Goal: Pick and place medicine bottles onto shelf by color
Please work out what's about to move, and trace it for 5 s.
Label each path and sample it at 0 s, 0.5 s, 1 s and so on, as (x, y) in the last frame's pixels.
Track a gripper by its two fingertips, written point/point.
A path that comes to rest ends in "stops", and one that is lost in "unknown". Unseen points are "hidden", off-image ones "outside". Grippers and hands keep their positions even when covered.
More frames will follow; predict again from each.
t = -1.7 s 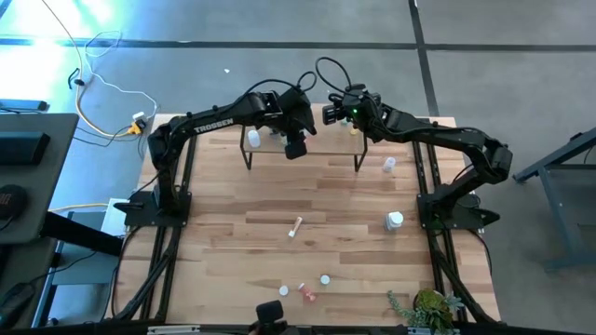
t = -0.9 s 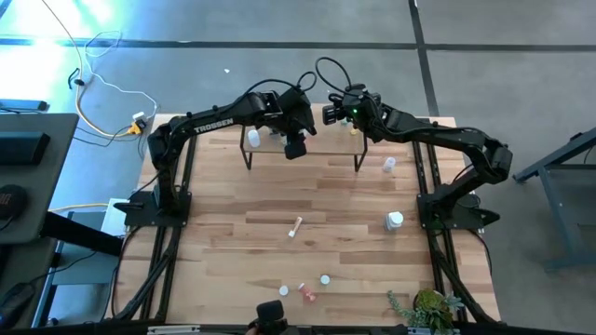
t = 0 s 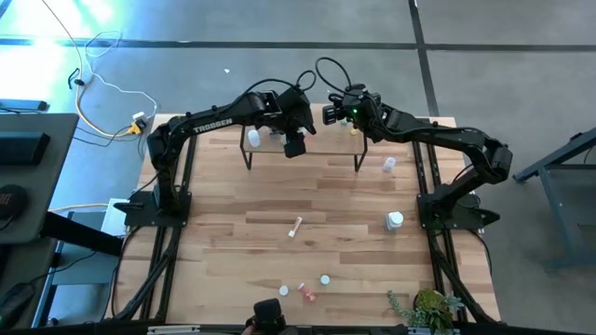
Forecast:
robot's left gripper: (301, 126)/(303, 136) (301, 126)/(303, 137) (301, 120)/(303, 131) (293, 117)/(295, 129) (278, 125)/(280, 136) (258, 138)/(262, 148) (239, 145)/(243, 155) (231, 150)/(234, 159) (242, 165)/(242, 175) (242, 186)/(240, 195) (249, 196)/(246, 206)
robot's right gripper: (335, 99)/(343, 97) (335, 99)/(343, 97) (335, 99)/(343, 97) (335, 99)/(343, 96) (338, 96)/(347, 93) (348, 92)/(356, 90) (352, 99)/(362, 96) (357, 127)/(366, 122) (372, 178)/(380, 172) (375, 201)/(384, 196) (386, 215)/(398, 211)

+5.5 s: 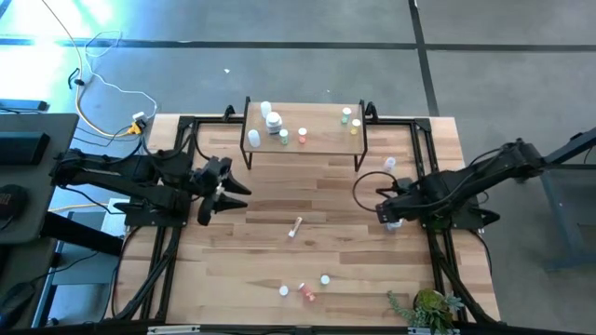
white bottle with blue label: (394, 221) (394, 221) (394, 221) (392, 221) (385, 221) (368, 194) (352, 167) (335, 140) (347, 101) (351, 100) (330, 145)
robot's left gripper: (252, 194)/(248, 205) (252, 194)/(248, 205) (252, 194)/(248, 205) (252, 193)/(248, 206) (254, 178)/(252, 189) (253, 155)/(254, 165) (250, 145)/(252, 155) stops
robot's right gripper: (390, 217)/(402, 215) (392, 218)/(405, 216) (392, 218)/(405, 218) (392, 222)/(403, 221) (384, 224)/(393, 223) (364, 213)/(373, 212) (344, 182)/(352, 181) (341, 144)/(348, 141) (353, 102)/(360, 97) (360, 98)/(365, 91) (353, 134)/(356, 126)

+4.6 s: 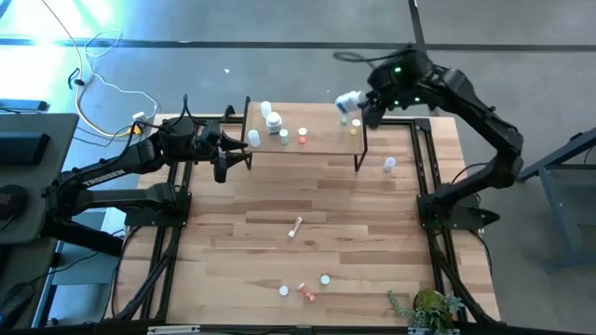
white bottle with blue label: (351, 101) (324, 155) (308, 194) (304, 206) (304, 206) (304, 206) (304, 206) hidden hidden hidden hidden
robot's left gripper: (248, 146)/(250, 155) (248, 144)/(250, 153) (247, 143)/(250, 152) (247, 144)/(250, 152) (250, 154)/(252, 164) (251, 179)/(250, 191) (250, 189)/(248, 201) stops
robot's right gripper: (358, 106)/(363, 99) (351, 136)/(353, 128) (351, 143)/(352, 135) (340, 157)/(341, 149) (327, 166)/(323, 153) (316, 195)/(307, 185) (309, 214)/(299, 206) (307, 215)/(296, 209) stops

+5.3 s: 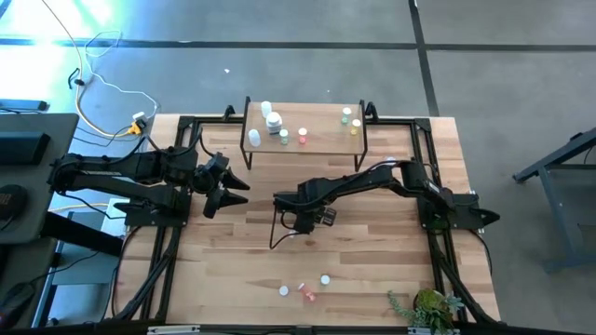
white bottle with blue label: hidden hidden hidden hidden hidden (300, 144) (324, 90) (351, 55) (353, 58) (341, 69) (325, 83)
robot's left gripper: (250, 189)/(249, 201) (250, 190)/(248, 201) (250, 190)/(248, 201) (250, 189)/(248, 201) (251, 188)/(249, 200) (253, 173)/(253, 187) (249, 140)/(254, 155) (241, 124)/(249, 140) (235, 116)/(246, 130) (230, 106)/(242, 119) (247, 112)/(257, 125)
robot's right gripper: (311, 216)/(303, 212) (310, 220)/(302, 214) (305, 224)/(300, 216) (300, 221)/(297, 212) (292, 203)/(291, 193) (294, 162)/(297, 150) (317, 93)/(324, 82) (349, 49)/(359, 39) (347, 53)/(357, 44) (333, 68)/(341, 60) (320, 76)/(327, 68)

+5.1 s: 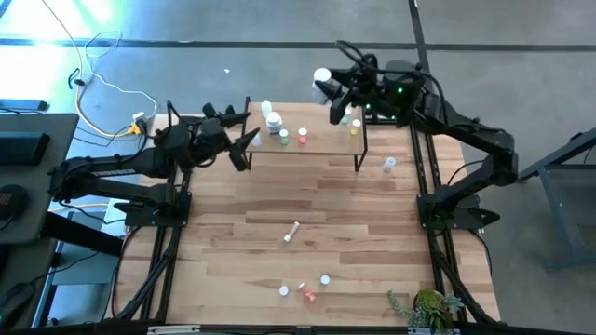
white bottle with blue label: (321, 86) (307, 100) (292, 114) (280, 123) (275, 127) (273, 129) (275, 133) (278, 139) (279, 141) stops
robot's left gripper: (252, 114)/(260, 128) (259, 121)/(267, 138) (272, 128)/(279, 146) (278, 127)/(288, 145) (276, 125)/(286, 140) (278, 128)/(284, 137) (278, 130)/(283, 139) (281, 136)/(285, 146) (283, 140)/(287, 150) stops
robot's right gripper: (316, 81)/(323, 73) (300, 100)/(307, 92) (283, 111)/(292, 104) (274, 120)/(283, 115) (269, 123)/(278, 118) (270, 124)/(279, 118) (272, 129)/(282, 117) (283, 144)/(285, 127) (282, 147)/(283, 131) (279, 148)/(280, 135) (280, 147)/(281, 137)

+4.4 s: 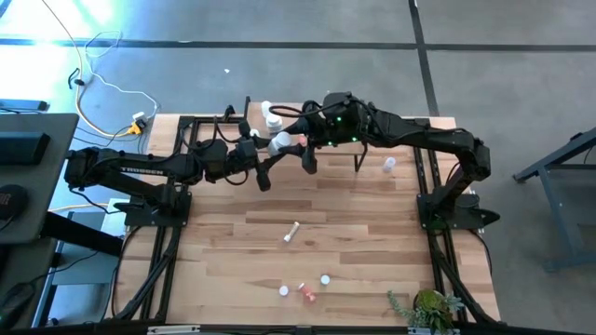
white bottle with blue label: (279, 144) (280, 145) (284, 141) (295, 117) (307, 94) (315, 78) (310, 94) (309, 104) (311, 110) stops
robot's left gripper: (284, 142)/(288, 153) (284, 142)/(288, 153) (283, 139)/(289, 155) (280, 135)/(288, 152) (273, 126)/(282, 141) (270, 120)/(279, 135) (269, 120)/(279, 135) (270, 120)/(279, 135) (270, 120)/(279, 135) (270, 122)/(279, 137) (274, 137)/(282, 153)
robot's right gripper: (279, 148)/(280, 134) (280, 147)/(281, 136) (280, 148)/(282, 137) (283, 143)/(285, 132) (298, 117)/(302, 107) (317, 73)/(323, 64) (308, 94)/(313, 87) (305, 109)/(310, 102) (308, 111)/(313, 104) (307, 114)/(313, 105) (311, 108)/(318, 99)

